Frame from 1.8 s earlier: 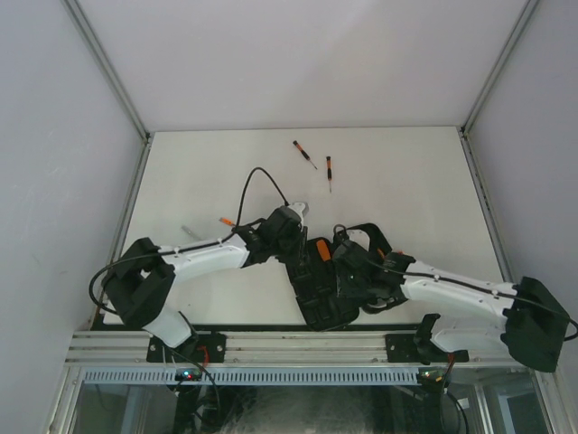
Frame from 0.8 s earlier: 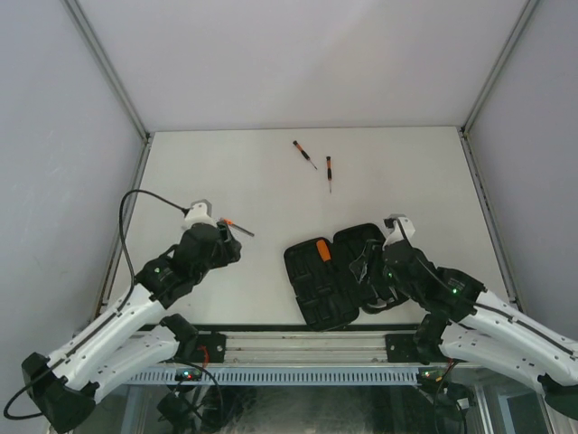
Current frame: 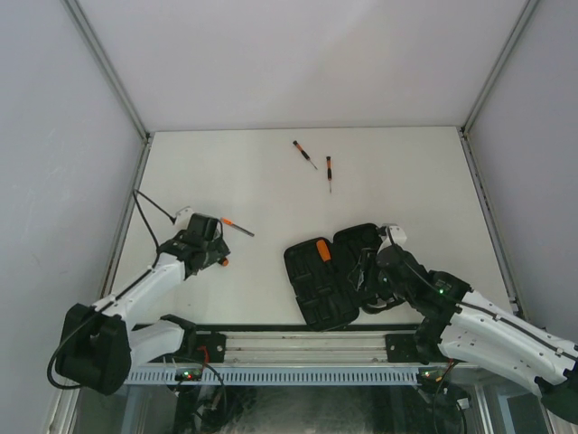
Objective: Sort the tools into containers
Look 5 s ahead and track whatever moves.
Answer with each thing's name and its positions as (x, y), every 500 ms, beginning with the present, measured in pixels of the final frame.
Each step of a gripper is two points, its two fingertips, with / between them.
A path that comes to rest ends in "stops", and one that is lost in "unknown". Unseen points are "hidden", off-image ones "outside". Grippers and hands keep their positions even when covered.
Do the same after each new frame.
large black and orange bit driver: (205, 245) (209, 242) (216, 239) (232, 242) (236, 255) (239, 255) (237, 250) (241, 245) (272, 246) (301, 252) (307, 257)
robot's left gripper: (198, 263)/(220, 250) (208, 255)/(222, 247) (216, 250)/(224, 246) (227, 247)/(234, 244) (238, 268)/(244, 266) (235, 269)/(248, 267) (234, 264)/(242, 263) (234, 247)/(242, 246) (258, 242)/(264, 242) (287, 250)/(292, 251) (296, 259)/(302, 260)
robot's right gripper: (352, 275)/(365, 275) (350, 277)/(364, 277) (350, 276)/(363, 276) (344, 270)/(357, 271) (342, 272)/(355, 273) (344, 275)/(357, 275) (346, 274)/(358, 275) (348, 271)/(359, 272) (340, 261)/(351, 266) (321, 251)/(329, 262) (317, 246)/(321, 260)

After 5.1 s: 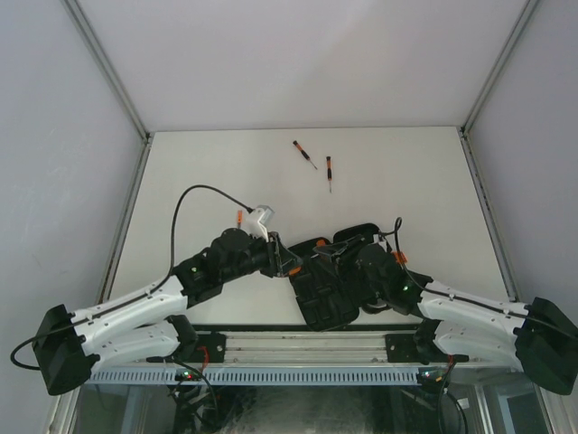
large black and orange bit driver: (309, 259) (309, 259) (324, 265) (334, 272) (339, 277) (337, 278) (332, 282) (328, 286) (325, 290) stops
robot's left gripper: (296, 258)/(302, 260) (297, 260)/(302, 262) (292, 258)/(303, 263) (255, 253)/(269, 253) (180, 250)/(198, 242) (157, 256)/(180, 244) (143, 259)/(168, 240) (140, 265)/(165, 245) (141, 268)/(169, 249) (140, 275)/(166, 255) (138, 280)/(163, 258)
robot's right gripper: (316, 249)/(318, 258) (315, 251)/(315, 251) (331, 255)/(332, 255) (335, 257)/(335, 257) (335, 265)/(335, 265) (332, 264)/(332, 264) (327, 271)/(327, 271) (323, 280)/(323, 280) (319, 282)/(319, 282) (316, 283)/(319, 281) (321, 279)/(327, 277)

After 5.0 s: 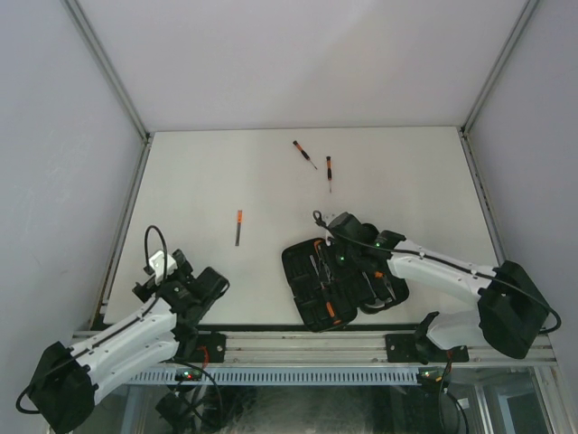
robot's left gripper: (138, 281)/(163, 258) (135, 282)/(160, 259) (135, 278)/(164, 258) (140, 274)/(170, 255) (142, 272)/(171, 253) (193, 221)/(232, 219) (211, 184)/(259, 198) (237, 190)/(279, 217) (210, 155)/(250, 164) (173, 238)/(201, 232) (166, 249)/(192, 244)

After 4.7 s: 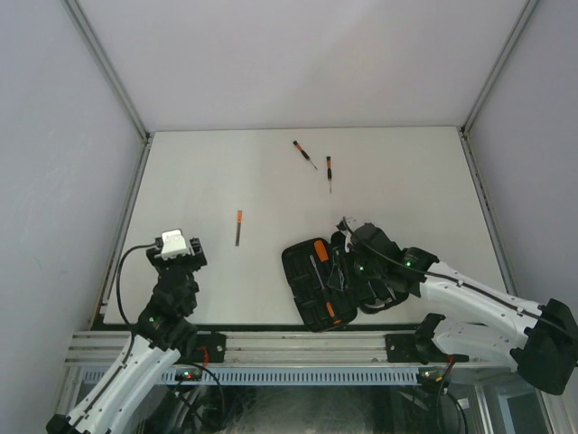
open black tool case: (344, 277) (344, 277) (344, 277) (344, 277) (344, 277) (343, 277) (339, 278) (338, 278) (336, 278) (334, 278) (332, 278)
large black and orange bit driver: (323, 290) (323, 290) (323, 290) (323, 290) (323, 290) (322, 290) (317, 290) (316, 290) (314, 290) (311, 290) (308, 289)
robot's left gripper: (166, 244)/(192, 238) (170, 250)/(196, 247) (163, 250)/(192, 243) (154, 254)/(184, 243) stops
robot's right gripper: (330, 283)/(337, 281) (326, 276)/(333, 274) (318, 285)/(325, 282) (318, 286)/(325, 283) (323, 291)/(328, 288) (325, 294)/(326, 294) (319, 295)/(321, 295) (318, 295)/(320, 295) (318, 295)/(319, 295) stops

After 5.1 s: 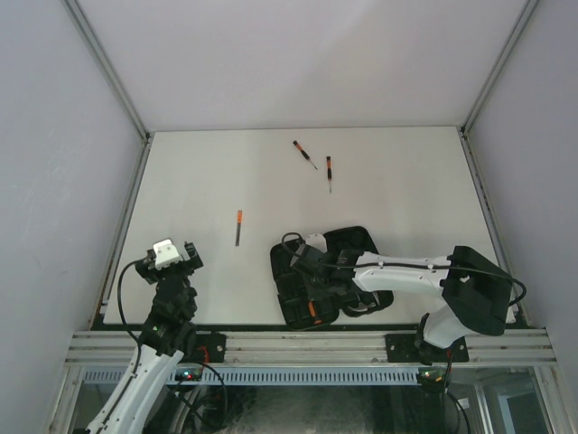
open black tool case: (331, 278) (338, 278) (343, 278) stops
large black and orange bit driver: (308, 289) (316, 290) (322, 290) stops
robot's left gripper: (152, 255)/(183, 243) (152, 255)/(183, 243) (153, 254)/(184, 243) (142, 242)/(172, 226) (165, 240)/(190, 226) (188, 245)/(210, 232) (208, 249)/(228, 239) (261, 238)/(283, 235) (302, 247)/(316, 246) (308, 257)/(313, 257) (310, 257)/(315, 257)
robot's right gripper: (314, 297)/(316, 297) (319, 294)/(320, 293) (334, 295)/(335, 294) (327, 281)/(332, 279) (309, 263)/(314, 262) (315, 262)/(316, 262) (315, 261)/(316, 261) (328, 262)/(331, 261) (327, 292)/(330, 292) (334, 292)/(336, 292) (335, 293)/(337, 293)

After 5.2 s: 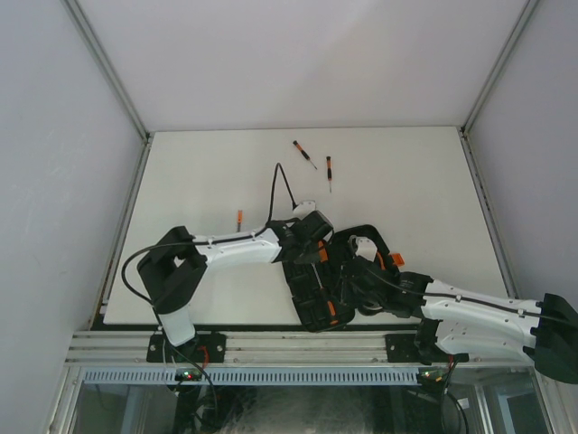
open black tool case: (343, 278) (343, 278) (343, 278) (343, 278) (343, 279) (341, 280) (340, 280) (339, 281) (342, 281) (341, 281) (331, 280)
large black and orange bit driver: (323, 289) (323, 289) (323, 289) (323, 289) (323, 289) (320, 288) (317, 287) (316, 286) (319, 288) (317, 287) (306, 283)
robot's left gripper: (310, 256)/(314, 256) (311, 257)/(312, 257) (311, 257)/(312, 257) (312, 257)/(312, 257) (313, 257)/(313, 257) (315, 256)/(315, 256) (316, 254)/(316, 254) (320, 253)/(320, 253) (316, 247)/(324, 248) (293, 247)/(301, 249) (282, 267)/(291, 270)
robot's right gripper: (335, 293)/(337, 293) (332, 295)/(334, 295) (329, 301)/(331, 301) (329, 300)/(331, 300) (329, 300)/(329, 300) (325, 299)/(326, 299) (317, 297)/(317, 297) (320, 294)/(320, 294) (324, 278)/(330, 279) (345, 287)/(354, 289) (323, 288)/(330, 290)

